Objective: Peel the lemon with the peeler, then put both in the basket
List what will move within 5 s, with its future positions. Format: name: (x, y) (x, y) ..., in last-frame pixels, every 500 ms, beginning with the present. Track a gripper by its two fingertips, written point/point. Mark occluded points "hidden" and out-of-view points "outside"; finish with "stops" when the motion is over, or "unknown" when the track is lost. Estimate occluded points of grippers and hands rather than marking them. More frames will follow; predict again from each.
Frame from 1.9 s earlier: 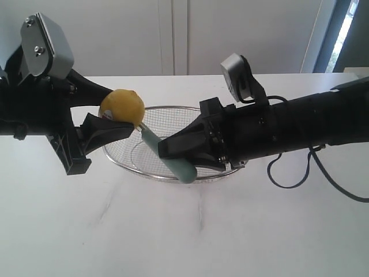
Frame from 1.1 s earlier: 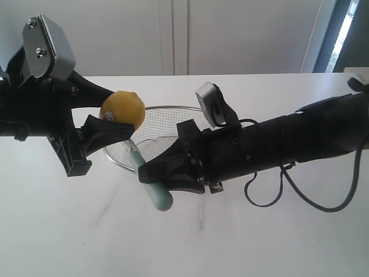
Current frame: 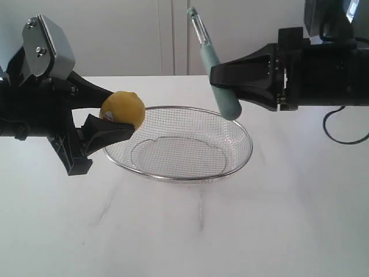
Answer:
yellow lemon: (122, 111) (114, 114) (78, 136) (80, 132) (81, 132) (81, 132) (83, 131) (83, 130) (85, 128) (96, 117) (133, 107)
teal peeler: (214, 66) (259, 74) (248, 102) (214, 99) (203, 130) (202, 138) (200, 143) (195, 148) stops
robot's left gripper: (114, 100)/(133, 130) (104, 107)/(127, 129) (63, 129)/(91, 147) (63, 126)/(91, 143) (64, 126)/(92, 143) (64, 126)/(93, 143) (66, 126)/(95, 141) (66, 126)/(95, 141) (70, 124)/(98, 138) (79, 115)/(106, 131) (138, 97)/(162, 106)
robot's right gripper: (209, 77)/(214, 87) (254, 89)/(267, 87) (252, 120)/(265, 110) (216, 114)/(228, 106) (203, 140)/(213, 133) (208, 155)/(216, 146) (205, 155)/(214, 144) (209, 137)/(220, 123) (236, 172)/(236, 172) (215, 194)/(215, 194) (210, 191)/(210, 191)

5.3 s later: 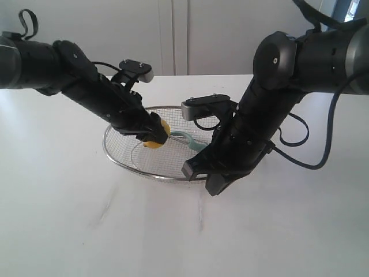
yellow lemon: (155, 133) (155, 141) (155, 144) (156, 143) (161, 149) (166, 151) (170, 153) (174, 155) stops
robot's left gripper: (146, 131)/(169, 139) (147, 143)/(169, 149) (147, 142)/(168, 151) (147, 138)/(169, 146) (144, 139)/(171, 150) (129, 109)/(145, 118) (95, 86)/(97, 87) (95, 86)/(97, 87) (83, 60)/(85, 61) outside outside
robot's right gripper: (210, 191)/(210, 191) (210, 190)/(210, 190) (210, 191)/(210, 191) (211, 191)/(211, 191) (211, 191)/(211, 191) (211, 192)/(211, 192) (211, 192)/(211, 192) (209, 176)/(209, 176) (256, 112)/(256, 112) (290, 107)/(290, 107) (290, 107)/(290, 107)

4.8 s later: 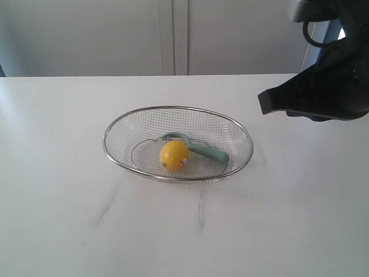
robot's right gripper: (290, 107)/(290, 107) (290, 109)/(290, 109) (291, 111)/(291, 111) (291, 111)/(291, 111) (291, 111)/(291, 111) (291, 111)/(291, 111) (291, 111)/(291, 111) (291, 111)/(291, 111) (291, 111)/(291, 111) (295, 105)/(296, 105) outside

